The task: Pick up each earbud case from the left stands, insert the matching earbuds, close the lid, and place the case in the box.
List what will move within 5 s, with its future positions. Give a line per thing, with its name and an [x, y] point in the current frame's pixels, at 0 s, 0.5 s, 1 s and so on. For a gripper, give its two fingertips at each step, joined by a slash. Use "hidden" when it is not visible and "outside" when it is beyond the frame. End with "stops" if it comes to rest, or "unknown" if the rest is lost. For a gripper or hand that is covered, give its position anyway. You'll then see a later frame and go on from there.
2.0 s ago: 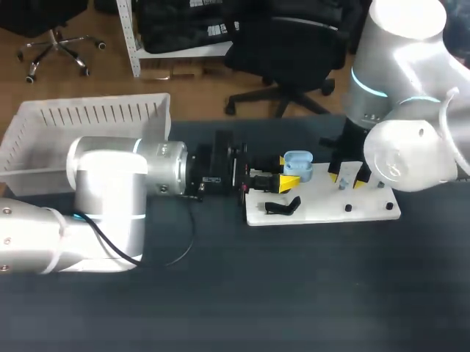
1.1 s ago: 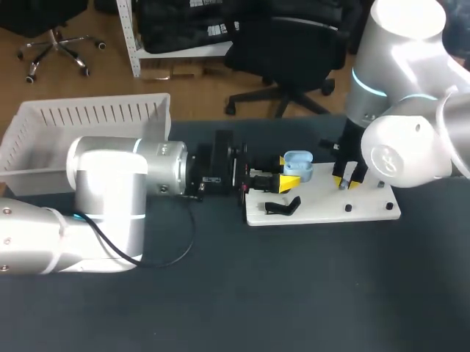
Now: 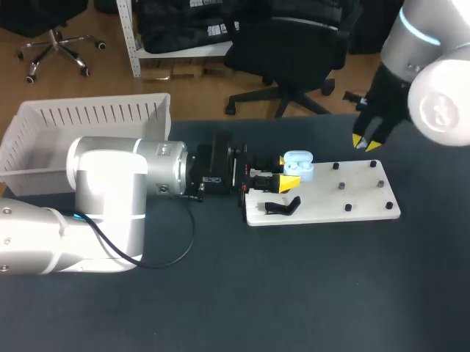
light blue earbud: [362, 144] [362, 115] [348, 117] [333, 124] [318, 138] [303, 152] [299, 158] [300, 159] [296, 158] stops
robot's right gripper: [360, 145]/[368, 148] [359, 116]/[368, 118] [339, 121]/[349, 123] [335, 118]/[346, 119] [298, 145]/[308, 145] [296, 163]/[305, 161] [293, 162]/[303, 161] [297, 162]/[306, 160] [293, 162]/[301, 160] stops

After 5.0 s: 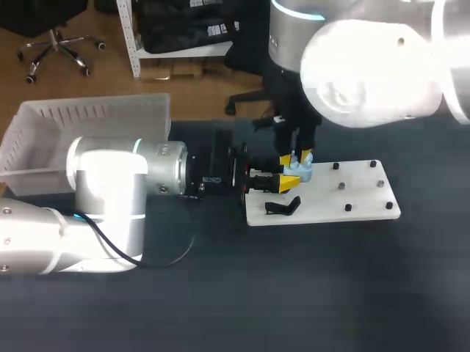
robot's right gripper: [291, 163]/[299, 161] [291, 165]/[299, 162] [290, 163]/[299, 161] [290, 163]/[299, 161] [291, 162]/[300, 160] [290, 162]/[299, 160] [290, 163]/[298, 161] [290, 166]/[298, 164] [285, 168]/[300, 164] [280, 165]/[309, 158] [300, 159]/[334, 154]

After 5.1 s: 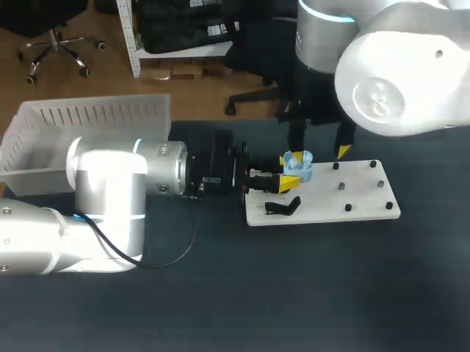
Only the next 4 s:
light blue earbud case: [298, 167] [298, 167] [297, 167] [297, 167] [297, 167] [297, 168] [297, 169] [296, 169] [218, 130]
robot's left gripper: [298, 169]/[298, 178] [298, 169]/[298, 178] [298, 169]/[298, 178] [298, 169]/[298, 178] [298, 169]/[298, 178] [298, 169]/[298, 178] [298, 169]/[298, 178] [296, 168]/[297, 178] [222, 135]/[225, 143]
robot's right gripper: [305, 160]/[339, 156] [306, 167]/[339, 163] [301, 164]/[335, 160] [305, 160]/[342, 156] [299, 139]/[347, 139] [303, 149]/[350, 149] [304, 163]/[354, 163] [325, 134]/[376, 143] [358, 136]/[410, 151]

